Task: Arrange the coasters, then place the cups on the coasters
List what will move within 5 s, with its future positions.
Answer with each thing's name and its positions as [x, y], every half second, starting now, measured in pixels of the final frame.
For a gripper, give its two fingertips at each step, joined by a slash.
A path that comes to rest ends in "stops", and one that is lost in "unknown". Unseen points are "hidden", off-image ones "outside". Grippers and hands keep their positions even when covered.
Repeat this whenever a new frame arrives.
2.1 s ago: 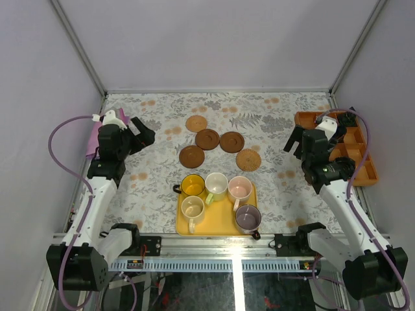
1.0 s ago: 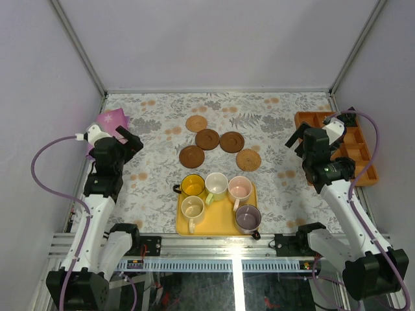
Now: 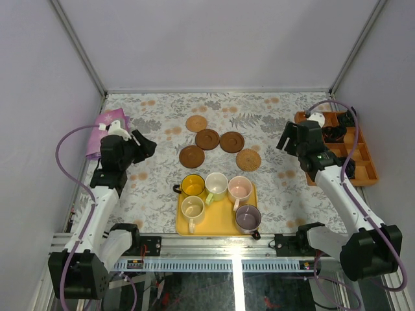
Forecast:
light woven coaster: [196, 123] [196, 123] [196, 123] [196, 123] [196, 123] [196, 123] [196, 123] [196, 123] [188, 123] [162, 124] [152, 139]
dark wooden coaster: [192, 157] [192, 157] [192, 157] [190, 156] [181, 154] [180, 146] stops
light woven coaster: [248, 160] [248, 160] [248, 160] [249, 159] [253, 152] [264, 140] [267, 137] stops
robot's left gripper: [145, 148]/[156, 143] [174, 153]/[174, 153] [195, 153]/[195, 153] [193, 158]/[193, 158] [179, 153]/[179, 153] [177, 142]/[177, 142] [172, 134]/[174, 133] [188, 113]/[189, 113] [195, 122]/[196, 121] [165, 121]/[166, 120] [151, 138]/[152, 137]
robot's right gripper: [281, 141]/[298, 146] [266, 144]/[266, 144] [254, 145]/[254, 145] [251, 159]/[251, 159] [252, 158]/[252, 158] [269, 141]/[269, 141] [270, 133]/[270, 133] [255, 127]/[255, 127] [251, 133]/[251, 133] [248, 135]/[248, 135] [247, 135]/[247, 135]

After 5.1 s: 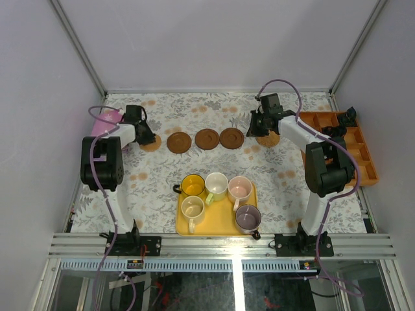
light woven coaster: [150, 143] [160, 143] [167, 140] stops
dark wooden coaster: [179, 143] [184, 142] [191, 141] [191, 141] [191, 141] [191, 141] [191, 141] [191, 141] [191, 141] [191, 141] [191, 137]
dark wooden coaster: [207, 139] [211, 139] [215, 139] stops
dark wooden coaster: [231, 138] [235, 138] [240, 138] stops
robot's left gripper: [151, 141]/[153, 140] [166, 142]/[167, 141] [169, 138]/[170, 137] [165, 134]/[169, 132] [190, 142]/[191, 142] [195, 139]/[197, 139] [190, 132]/[191, 131] [186, 134]/[188, 134] [189, 141]/[190, 141] [191, 138]/[192, 138] [191, 133]/[192, 133]
robot's right gripper: [247, 135]/[247, 135] [241, 135]/[241, 135] [236, 139]/[236, 139] [238, 133]/[238, 133] [246, 127]/[246, 127] [249, 131]/[249, 131] [250, 131]/[250, 131] [246, 132]/[246, 132] [230, 130]/[230, 130] [220, 132]/[220, 132] [215, 139]/[215, 139]

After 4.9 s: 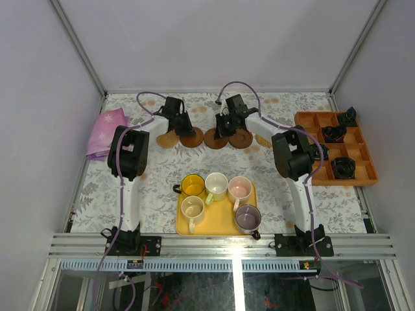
light woven coaster: [167, 139] [167, 139] [165, 139] [165, 139] [165, 139] [165, 139] [163, 137] [161, 135] stops
robot's left gripper: [191, 133]/[192, 133] [189, 133]/[190, 133] [184, 131]/[185, 131] [184, 131]/[185, 131] [176, 116]/[177, 115] [164, 140]/[165, 139] [164, 139]/[165, 139] [158, 138]/[159, 137] [159, 138]/[161, 136] [159, 137]/[161, 136] [158, 133]/[161, 131]
robot's right gripper: [215, 138]/[215, 138] [212, 136]/[212, 136] [212, 133]/[212, 133] [212, 130]/[212, 130] [219, 111]/[219, 111] [236, 133]/[236, 133] [239, 133]/[239, 133] [243, 139]/[243, 139] [241, 137]/[241, 137] [241, 132]/[241, 132] [242, 126]/[242, 126]

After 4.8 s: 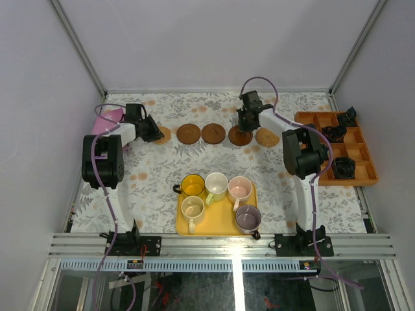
robot's left gripper: [159, 137]/[161, 135] [156, 123]/[160, 120] [153, 116]/[159, 113] [156, 123]/[164, 120] [157, 132]/[166, 129] [155, 133]/[164, 130] [153, 135]/[163, 132] stops
robot's right gripper: [241, 131]/[241, 131] [246, 105]/[247, 104] [262, 113]/[276, 113] [263, 142]/[285, 142] [258, 170]/[280, 169] [246, 185]/[264, 181] [249, 189]/[258, 186] [248, 188]/[252, 187] [246, 180]/[247, 179] [244, 175]/[245, 174] [241, 169]/[251, 164]

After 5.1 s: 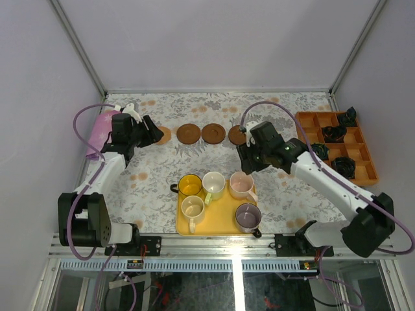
pink cup: [242, 186] [242, 186] [241, 185] [241, 185] [240, 185] [240, 182] [243, 170] [249, 144] [269, 128] stops
robot's right gripper: [242, 169]/[253, 164] [250, 191]/[261, 186] [250, 199]/[260, 195] [247, 197]/[256, 194] [248, 199]/[255, 197] [248, 199]/[250, 198] [250, 187]/[252, 186] [255, 161]/[257, 160] [273, 142]/[276, 141] [272, 146]/[274, 146] [272, 145]/[275, 145]

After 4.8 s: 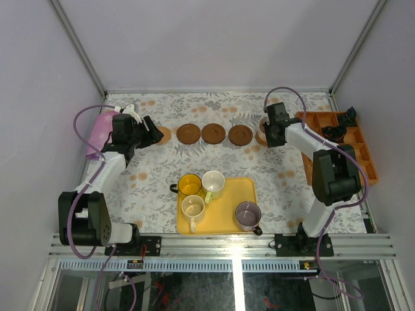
robot's right gripper: [272, 145]/[274, 145] [272, 145]/[274, 145] [272, 144]/[274, 144] [272, 144]/[274, 144] [268, 144]/[278, 144] [267, 144]/[280, 143] [275, 138]/[277, 138] [252, 166]/[252, 166] [242, 173]/[242, 173] [240, 178]/[240, 178] [245, 178]/[246, 178]

